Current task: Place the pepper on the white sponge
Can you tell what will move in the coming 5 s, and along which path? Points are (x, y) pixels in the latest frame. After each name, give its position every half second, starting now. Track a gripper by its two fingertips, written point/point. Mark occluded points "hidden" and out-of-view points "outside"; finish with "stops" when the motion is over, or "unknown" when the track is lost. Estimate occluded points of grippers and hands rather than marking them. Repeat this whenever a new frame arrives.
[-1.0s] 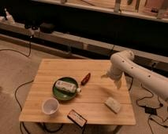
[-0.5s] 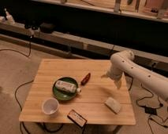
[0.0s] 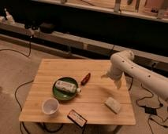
dark red pepper: (86, 79) (86, 79) (86, 79) (86, 79) (86, 79) (86, 79) (86, 79) (86, 79) (86, 79) (87, 80) (89, 81)
robot's right gripper: (117, 89)/(103, 79) (117, 89)/(103, 79) (117, 89)/(102, 79) (109, 84)/(94, 75) (105, 80)/(90, 73) (100, 79)/(86, 73) (96, 80)/(83, 73) (95, 82)/(81, 75) (95, 83)/(81, 76) (93, 82)/(83, 78) (91, 82)/(86, 80)

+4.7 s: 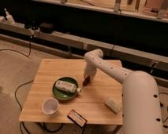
dark red pepper: (87, 80) (91, 81) (95, 83) (99, 86) (100, 88) (101, 93) (108, 103) (115, 106) (117, 103) stops
robot's right gripper: (92, 82)/(85, 79) (92, 81)/(87, 78) (99, 84)/(92, 81) (104, 88)/(97, 85) (104, 88)/(97, 85) (105, 96)/(98, 93) (113, 106)/(106, 102) (123, 110)/(115, 105) (124, 109)/(117, 104) (123, 104)/(116, 100) (122, 105)/(115, 100)

